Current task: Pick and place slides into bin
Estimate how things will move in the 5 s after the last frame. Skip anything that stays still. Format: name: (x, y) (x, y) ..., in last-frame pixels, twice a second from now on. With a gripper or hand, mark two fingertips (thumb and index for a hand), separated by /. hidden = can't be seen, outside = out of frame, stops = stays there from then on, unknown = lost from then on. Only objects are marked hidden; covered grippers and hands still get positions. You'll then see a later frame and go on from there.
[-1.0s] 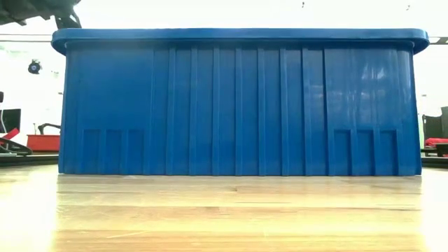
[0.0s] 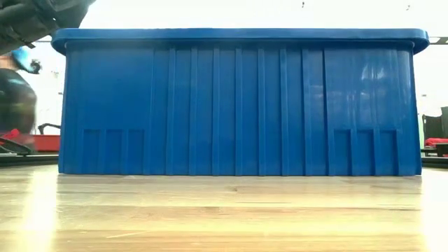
left gripper: (95, 0)/(90, 1) (98, 3)/(93, 5) (101, 8)/(97, 12) (105, 15)/(101, 18) (107, 21)/(103, 22) stops
right gripper: outside outside (336, 12)/(340, 10) (353, 23)/(357, 19) (357, 24)/(361, 19) stops

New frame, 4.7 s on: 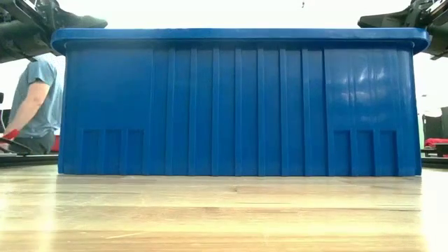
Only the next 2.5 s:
human hand: (0, 147)/(1, 153) (9, 149)/(11, 155) (18, 151)/(20, 157) (27, 153)/(30, 158) (36, 154)/(41, 159) (41, 155)/(45, 160)

